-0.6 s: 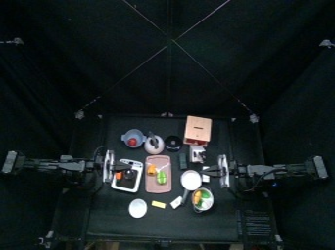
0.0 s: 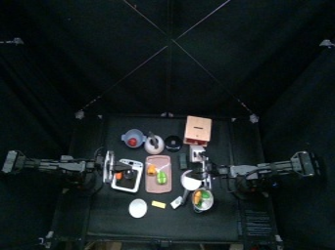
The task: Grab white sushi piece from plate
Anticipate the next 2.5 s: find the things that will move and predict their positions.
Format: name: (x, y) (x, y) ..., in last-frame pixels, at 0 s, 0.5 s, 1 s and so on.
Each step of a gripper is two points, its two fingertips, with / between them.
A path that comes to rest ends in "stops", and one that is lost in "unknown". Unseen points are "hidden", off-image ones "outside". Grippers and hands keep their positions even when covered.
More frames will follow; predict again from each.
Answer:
robot's right gripper: (188, 177)/(188, 177) (179, 193)/(179, 193) (176, 207)/(174, 195) (176, 212)/(173, 199) (176, 211)/(173, 201) (171, 211)/(169, 201)

